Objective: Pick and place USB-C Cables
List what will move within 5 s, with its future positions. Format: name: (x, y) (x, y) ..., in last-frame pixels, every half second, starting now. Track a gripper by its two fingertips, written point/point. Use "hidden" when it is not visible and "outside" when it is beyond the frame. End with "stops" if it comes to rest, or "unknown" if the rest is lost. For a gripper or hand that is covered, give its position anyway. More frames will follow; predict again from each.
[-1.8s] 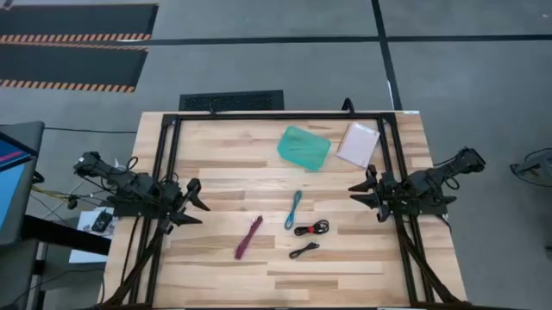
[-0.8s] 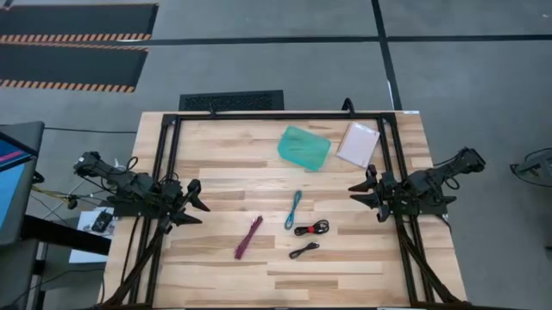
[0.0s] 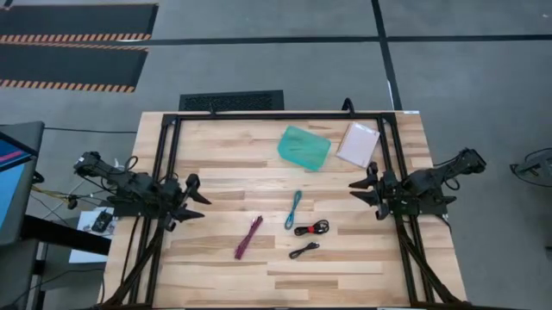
robot's left gripper: (211, 205)/(205, 216) (212, 187)/(210, 198) (209, 170)/(209, 179) (203, 161)/(203, 175) (199, 159)/(199, 172) (198, 162)/(198, 174) (200, 173)/(205, 185) (220, 188)/(225, 202) (227, 160)/(230, 177) (206, 142)/(211, 157) (226, 181)/(232, 191)
robot's right gripper: (350, 192)/(349, 184) (355, 186)/(352, 180) (357, 183)/(355, 176) (369, 164)/(367, 155) (366, 152)/(367, 140) (357, 147)/(361, 134) (369, 121)/(374, 105) (398, 80)/(408, 68) (358, 148)/(366, 137) (327, 204)/(333, 191) (319, 187)/(321, 173)

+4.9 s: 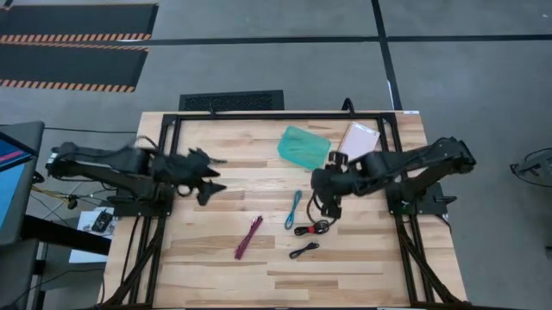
robot's left gripper: (220, 176)/(226, 188) (239, 192)/(246, 203) (267, 177)/(274, 190) (289, 184)/(296, 197) (289, 194)/(295, 206) (286, 195)/(286, 196) (285, 196)/(285, 196) (287, 196)/(287, 196) (281, 183)/(281, 183) (283, 191)/(285, 199) (283, 190)/(287, 201)
robot's right gripper: (318, 194)/(321, 179) (324, 167)/(328, 154) (325, 171)/(333, 160) (336, 186)/(343, 174) (334, 190)/(342, 178) (324, 189)/(332, 178) (333, 235)/(332, 216) (336, 252)/(335, 232) stops

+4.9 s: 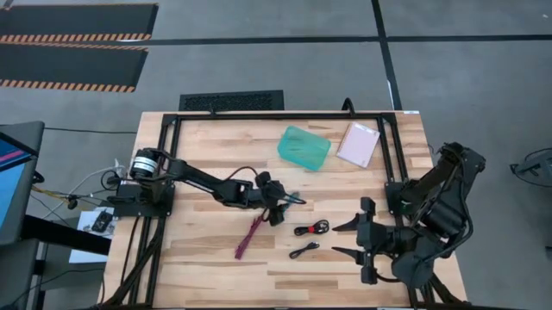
blue coiled cable: (285, 208) (285, 208) (285, 208) (287, 208) (288, 208) (292, 190) (271, 182) (262, 178) (257, 175) (255, 173) (257, 165)
robot's left gripper: (283, 191)/(287, 203) (282, 188)/(286, 199) (283, 195)/(287, 207) (282, 198)/(286, 210) (284, 206)/(284, 207) (287, 192)/(287, 192) (271, 183)/(271, 183) (261, 183)/(261, 183) (258, 177)/(258, 177) (257, 174)/(257, 174) (258, 165)/(258, 165)
robot's right gripper: (333, 249)/(333, 230) (332, 248)/(333, 230) (331, 248)/(332, 229) (328, 248)/(330, 230) (325, 243)/(327, 225) (329, 210)/(335, 195) (336, 197)/(343, 181) (349, 187)/(358, 175) (324, 189)/(333, 177) (304, 181)/(307, 165) (295, 182)/(295, 168)

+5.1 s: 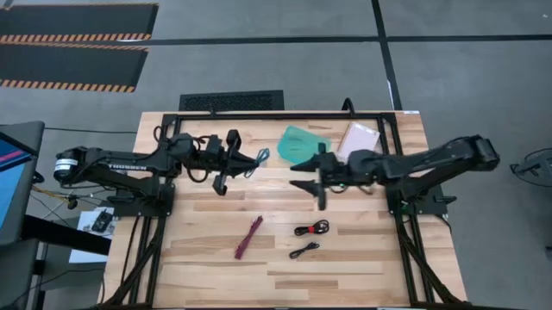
blue coiled cable: (257, 163) (261, 164) (267, 164) (272, 163) (273, 160) (273, 139) hidden (302, 153) stops
robot's left gripper: (258, 164)/(258, 164) (262, 163)/(262, 163) (272, 166)/(272, 166) (273, 167)/(273, 167) (273, 164)/(273, 167) (259, 161)/(260, 172) (245, 157)/(247, 166) (244, 158)/(246, 168) (243, 157)/(246, 166) (243, 156)/(245, 165) (237, 165)/(239, 174)
robot's right gripper: (288, 182)/(289, 168) (274, 165)/(277, 149) (271, 167)/(273, 151) (270, 158)/(271, 152) (271, 151)/(271, 151) (271, 131)/(271, 131) (290, 127)/(290, 127) (298, 141)/(298, 140) (297, 149)/(298, 147) (293, 151)/(297, 143) (300, 134)/(305, 125)

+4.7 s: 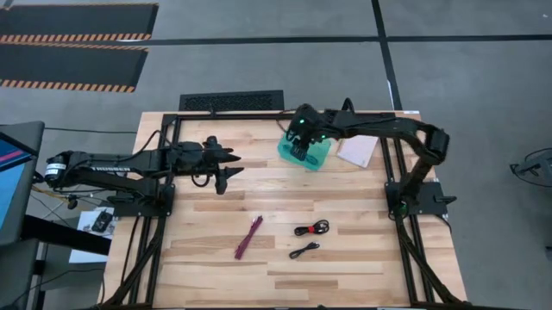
black cable with red strap: (312, 228) (312, 228) (312, 228) (312, 228) (312, 228) (312, 228) (312, 228) (312, 228) (313, 227) (306, 213) (272, 181)
robot's left gripper: (241, 160)/(243, 168) (238, 171)/(240, 179) (249, 177)/(250, 185) (280, 194)/(280, 203) (299, 204)/(300, 215) (302, 209)/(303, 219) (310, 222)/(308, 237) (308, 224)/(306, 238) (303, 223)/(302, 228) (303, 217)/(302, 218) (266, 183)/(266, 184)
robot's right gripper: (292, 144)/(297, 135) (307, 133)/(313, 125) (315, 156)/(317, 146) (322, 179)/(325, 170) (331, 198)/(334, 188) (337, 208)/(339, 197) (337, 209)/(340, 198) (337, 207)/(339, 197) (337, 207)/(339, 197) (339, 203)/(342, 193) (334, 193)/(339, 183)

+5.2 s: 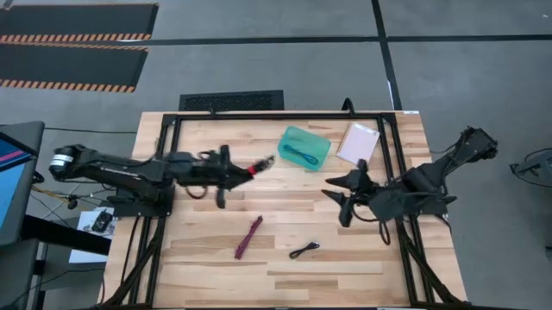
black cable with red strap: (256, 168) (251, 166) (246, 165) (241, 164) (241, 167) (258, 142) (314, 136) (317, 165) (321, 193) (324, 222) (317, 150)
robot's left gripper: (254, 175)/(254, 177) (245, 173)/(245, 174) (245, 171)/(245, 173) (246, 170)/(246, 171) (247, 176)/(247, 177) (246, 177)/(246, 183) (216, 191)/(216, 191) (231, 229)/(231, 229) (244, 208)/(244, 208) (207, 188)/(207, 188) (226, 179)/(226, 179)
robot's right gripper: (321, 191)/(325, 181) (278, 183)/(284, 165) (250, 174)/(254, 154) (232, 175)/(234, 156) (231, 172)/(231, 167) (246, 142)/(248, 137) (301, 129)/(303, 124) (291, 143)/(293, 138) (332, 189)/(330, 182) (309, 221)/(310, 215) (304, 148)/(307, 143)

